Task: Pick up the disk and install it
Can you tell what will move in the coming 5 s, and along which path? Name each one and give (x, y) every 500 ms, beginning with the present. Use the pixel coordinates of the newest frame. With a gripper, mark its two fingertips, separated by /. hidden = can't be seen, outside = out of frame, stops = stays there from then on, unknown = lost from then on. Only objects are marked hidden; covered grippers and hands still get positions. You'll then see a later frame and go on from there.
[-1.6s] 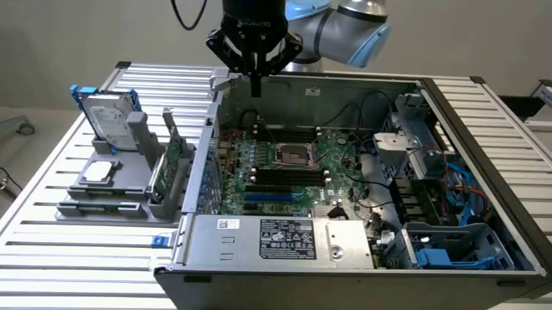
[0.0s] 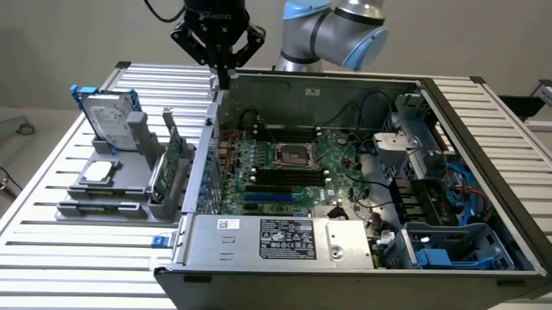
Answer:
gripper: (225, 87)/(225, 87) (212, 84)/(212, 84) (200, 82)/(200, 82) (188, 80)/(188, 80) (176, 78)/(175, 78) (163, 76)/(163, 76) (152, 74)/(151, 74) (140, 73)/(140, 73) (130, 71)/(129, 71) (119, 69)/(119, 69) (109, 67)/(109, 67)

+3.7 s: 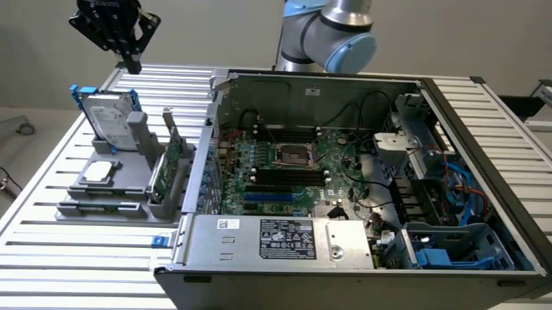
gripper: (136, 72)/(136, 72) (126, 70)/(125, 70) (115, 68)/(115, 68) (105, 67)/(105, 67) (98, 64)/(98, 64) (92, 62)/(91, 62) stops

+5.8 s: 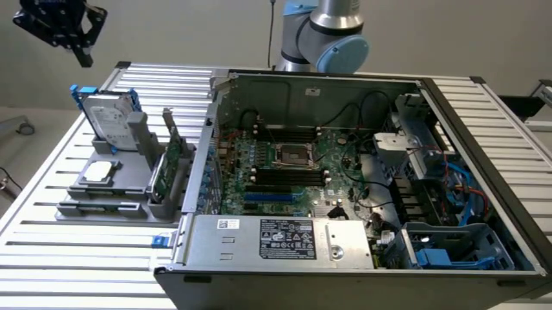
gripper: (88, 65)/(88, 65) (88, 66)/(88, 66) (88, 68)/(87, 68) (87, 69)/(87, 69) (86, 70)/(86, 71) (86, 72)/(85, 72) (85, 73)/(85, 73) (85, 75)/(84, 75) (84, 76)/(84, 76) stops

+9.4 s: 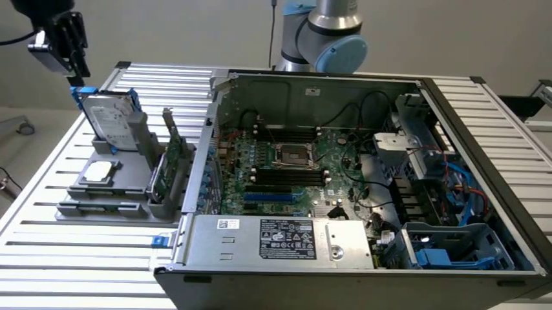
gripper: (84, 77)/(79, 85) (85, 74)/(78, 88) (89, 77)/(82, 91) (90, 80)/(84, 94) (92, 83)/(85, 96) (94, 87)/(88, 101) (96, 90)/(90, 104) (96, 94)/(91, 108) (96, 98)/(90, 112) stops

